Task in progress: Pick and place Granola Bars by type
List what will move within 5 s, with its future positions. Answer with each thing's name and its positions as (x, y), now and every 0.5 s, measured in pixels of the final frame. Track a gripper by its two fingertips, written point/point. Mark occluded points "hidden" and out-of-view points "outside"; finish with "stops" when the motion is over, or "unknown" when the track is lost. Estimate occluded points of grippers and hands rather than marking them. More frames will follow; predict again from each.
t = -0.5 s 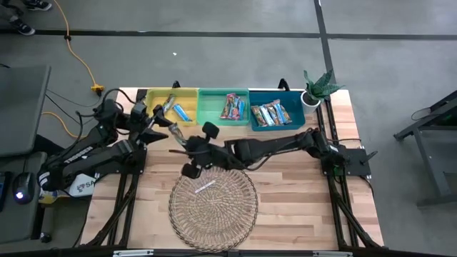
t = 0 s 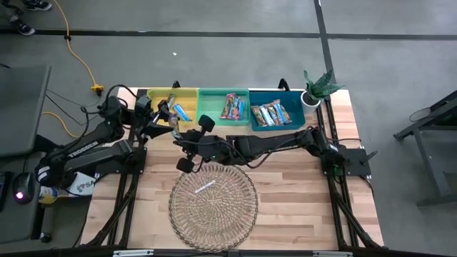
blue-wrapped granola bar: (175, 126) (174, 126) (174, 125) (174, 124) (175, 123) (183, 117) (175, 102) (177, 99) (179, 99) (181, 100) (185, 100)
robot's left gripper: (180, 119)/(174, 128) (181, 118)/(174, 127) (179, 120)/(176, 125) (179, 121)/(177, 123) (178, 121)/(177, 123) (181, 115)/(180, 118) (173, 92)/(175, 94) (176, 95)/(178, 97) (179, 100)/(182, 101) (177, 97)/(182, 99) (180, 92)/(189, 97)
robot's right gripper: (176, 136)/(177, 134) (176, 132)/(177, 130) (176, 132)/(177, 130) (177, 133)/(178, 131) (176, 138)/(180, 131) (196, 141)/(202, 131) (203, 149)/(210, 139) (203, 150)/(210, 141) (205, 150)/(212, 141) stops

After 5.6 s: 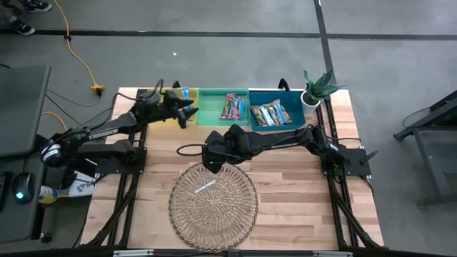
robot's left gripper: (193, 102)/(198, 108) (176, 113)/(178, 121) (163, 124)/(163, 133) (163, 127)/(162, 135) (165, 130)/(165, 130) (169, 122)/(169, 122) (168, 120)/(168, 120) (169, 128)/(169, 128) (174, 137)/(174, 137) (175, 132)/(175, 132) (177, 141)/(177, 141)
robot's right gripper: (215, 150)/(222, 141) (217, 145)/(223, 138) (235, 130)/(237, 127) (262, 131)/(262, 131) (276, 125)/(276, 125) (275, 118)/(275, 118) (290, 120)/(290, 120) (297, 125)/(297, 125) (289, 141)/(289, 141) stops

